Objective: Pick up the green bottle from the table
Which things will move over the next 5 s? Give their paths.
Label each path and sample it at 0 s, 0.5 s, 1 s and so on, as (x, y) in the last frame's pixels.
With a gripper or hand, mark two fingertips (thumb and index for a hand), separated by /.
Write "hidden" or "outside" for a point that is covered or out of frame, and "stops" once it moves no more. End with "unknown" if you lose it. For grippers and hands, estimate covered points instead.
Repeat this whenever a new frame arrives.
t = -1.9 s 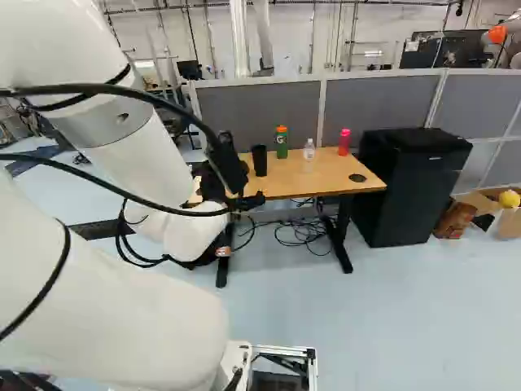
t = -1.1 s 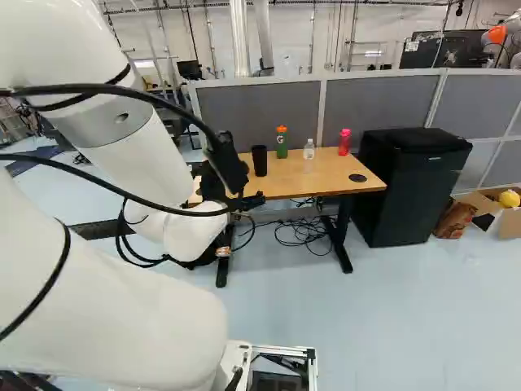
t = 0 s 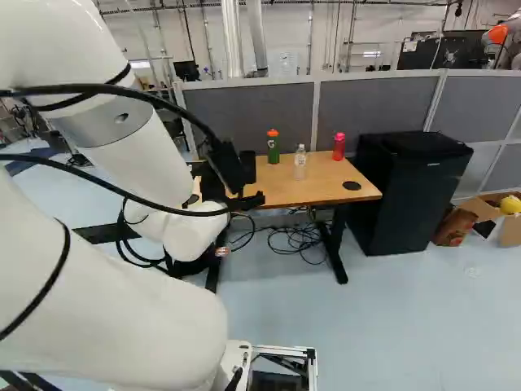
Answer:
green bottle with orange cap: (273, 147) (264, 151) (258, 156) (252, 160) stops
black robot gripper: (221, 189)/(247, 187) (220, 188)/(245, 186) (220, 188)/(245, 186) (220, 186)/(244, 183) (218, 176)/(243, 173) (220, 158)/(245, 156) (223, 144)/(247, 142) (227, 131)/(249, 129) (230, 126)/(251, 124) (233, 121)/(253, 119) (235, 116)/(256, 115)

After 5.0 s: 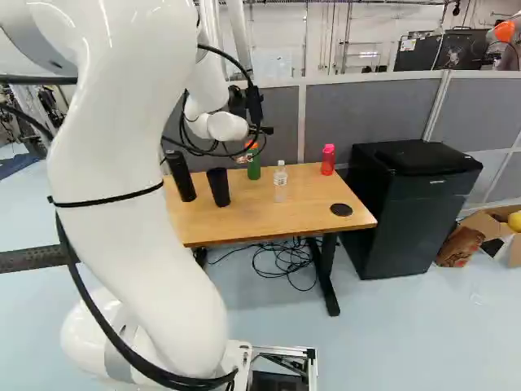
green bottle with orange cap: (252, 160) (252, 160) (252, 160) (252, 160) (250, 160) (248, 160) (247, 158) (245, 153) (242, 148) (240, 142) (239, 138)
black robot gripper: (235, 116)/(256, 115) (237, 123)/(257, 121) (238, 130)/(258, 128) (239, 136)/(258, 134) (239, 142)/(257, 141) (239, 148)/(255, 147) (239, 149)/(253, 149) (236, 144)/(252, 144) (234, 139)/(250, 139) (232, 133)/(248, 132) (230, 129)/(246, 128)

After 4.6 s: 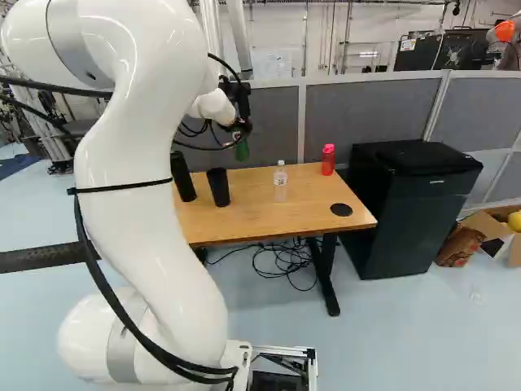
white and black game controller: hidden hidden hidden hidden hidden hidden hidden (505, 122) (491, 152) (487, 246) (491, 316)
hand on the left: outside outside outside outside outside outside outside (502, 82)/(481, 94) (484, 124)/(456, 132) (476, 254)/(441, 247) (462, 328)/(437, 322)
hand on the right: outside outside outside outside outside outside outside outside outside (497, 216)/(485, 212) (475, 291)/(452, 283)

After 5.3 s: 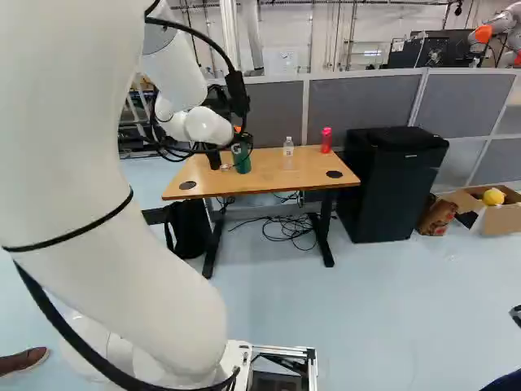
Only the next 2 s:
green bottle with orange cap: (240, 151) (243, 168) (242, 180) (241, 193) (241, 200)
white and black game controller: (519, 316) (449, 353) (420, 277) (392, 202) (375, 156)
black robot gripper: (230, 141)/(248, 139) (231, 157)/(251, 156) (229, 171)/(250, 169) (227, 185)/(249, 183) (226, 193)/(248, 191)
hand on the right: outside (436, 325)/(430, 308) (414, 257)/(410, 252) (391, 190)/(390, 197) (378, 149)/(379, 164)

